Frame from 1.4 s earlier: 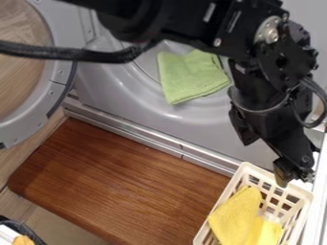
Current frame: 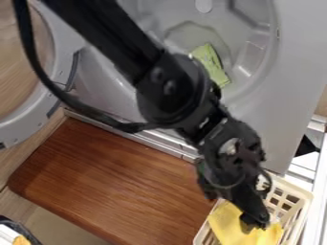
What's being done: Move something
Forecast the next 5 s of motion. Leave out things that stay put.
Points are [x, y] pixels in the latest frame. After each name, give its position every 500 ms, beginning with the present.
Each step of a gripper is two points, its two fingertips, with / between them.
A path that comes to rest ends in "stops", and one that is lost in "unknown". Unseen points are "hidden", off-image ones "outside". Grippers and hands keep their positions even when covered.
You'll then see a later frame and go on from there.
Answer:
cream plastic laundry basket: [254, 220] [254, 220] [256, 222] [240, 216] [224, 210] [189, 197] [141, 180] [134, 182] [130, 182] stops
yellow cloth: [244, 226] [244, 226] [248, 229] [229, 221] [210, 214] [176, 200] [132, 183] [128, 185] stops
black robot gripper: [246, 232]/[211, 199] [235, 239]/[202, 209] [227, 238]/[212, 225] [206, 224]/[194, 213] [185, 209]/[176, 201] [151, 193]/[143, 186] [107, 176]/[100, 170] [103, 179]/[96, 172] [107, 185]/[91, 171] [108, 170]/[88, 154] [110, 156]/[101, 145]

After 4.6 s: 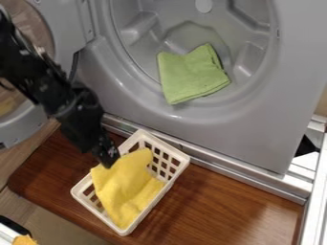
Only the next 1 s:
black robot gripper: [108, 167]/[88, 150] [110, 156]/[101, 145] [110, 156]/[101, 145]

